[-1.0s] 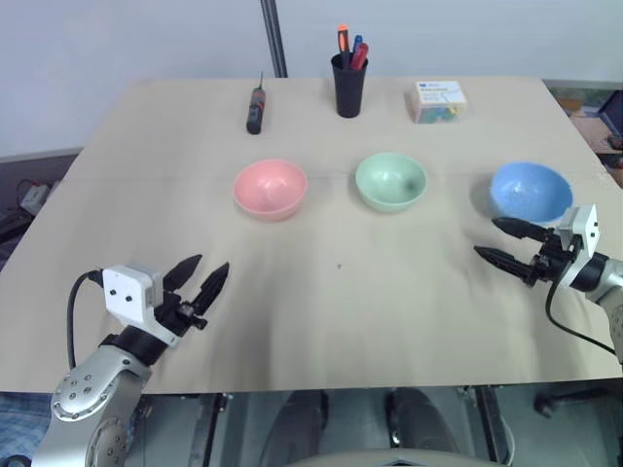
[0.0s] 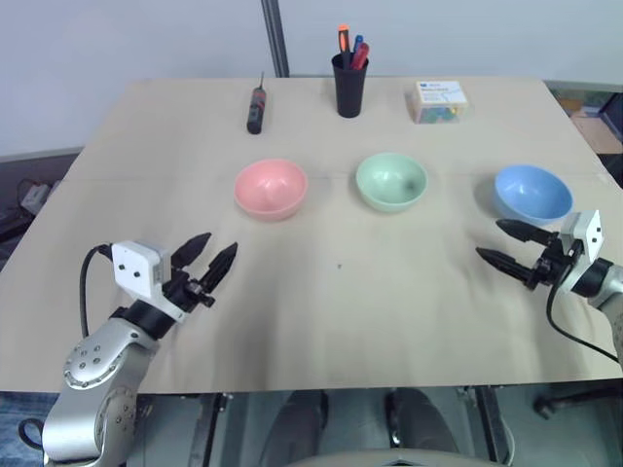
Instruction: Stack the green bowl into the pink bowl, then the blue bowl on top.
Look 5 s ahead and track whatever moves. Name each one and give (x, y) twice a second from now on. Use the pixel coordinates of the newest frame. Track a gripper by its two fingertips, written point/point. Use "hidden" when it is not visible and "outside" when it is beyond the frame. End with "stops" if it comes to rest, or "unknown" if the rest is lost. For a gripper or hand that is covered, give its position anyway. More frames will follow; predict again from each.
pink bowl: (271, 190) (271, 190) (271, 190) (273, 188) (277, 185) (327, 245) (343, 263) stops
green bowl: (391, 182) (391, 182) (391, 182) (391, 182) (391, 182) (391, 182) (384, 181) (382, 181) (382, 181) (383, 172) (355, 202)
left gripper: (211, 233)/(237, 242) (231, 190)/(255, 202) (272, 179)/(289, 197) (291, 189)/(303, 206) (297, 200)/(305, 209) (333, 271)/(336, 283) (338, 229)/(344, 273) (237, 212)/(260, 252) (196, 237)/(230, 271) (194, 237)/(229, 273) (205, 224)/(235, 262)
right gripper: (495, 222)/(475, 248) (472, 215)/(455, 251) (469, 230)/(452, 267) (473, 233)/(454, 271) (476, 234)/(456, 271) (476, 231)/(457, 268) (474, 221)/(456, 259) (423, 167)/(410, 207) (375, 176)/(370, 211) (373, 195)/(368, 205) (358, 229)/(356, 251)

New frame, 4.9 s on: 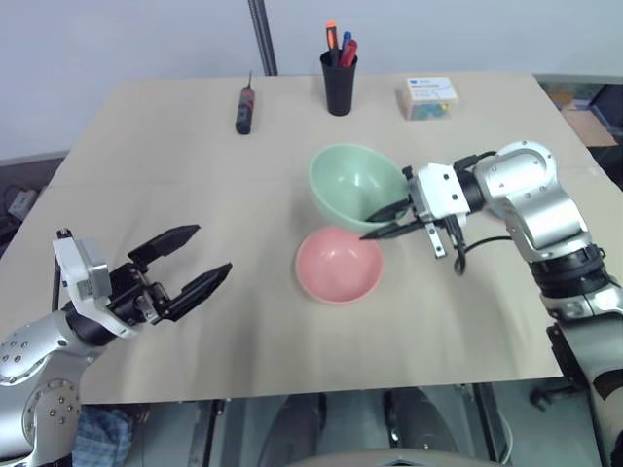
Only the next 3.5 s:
green bowl: (358, 188) (340, 261) stops
blue bowl: (524, 191) (524, 191) (524, 191) (518, 186) (491, 165) (427, 162) (355, 224) (344, 256)
left gripper: (201, 226)/(233, 264) (221, 215)/(244, 255) (256, 200)/(275, 243) (288, 185)/(304, 233) (282, 195)/(297, 243) (262, 224)/(275, 269) (239, 225)/(252, 268) (239, 218)/(255, 260)
right gripper: (365, 220)/(359, 238) (330, 267)/(345, 302) (412, 168)/(406, 211) (484, 162)/(463, 192) (469, 169)/(452, 188) (421, 189)/(407, 205) (360, 243)/(356, 266) (357, 204)/(360, 244)

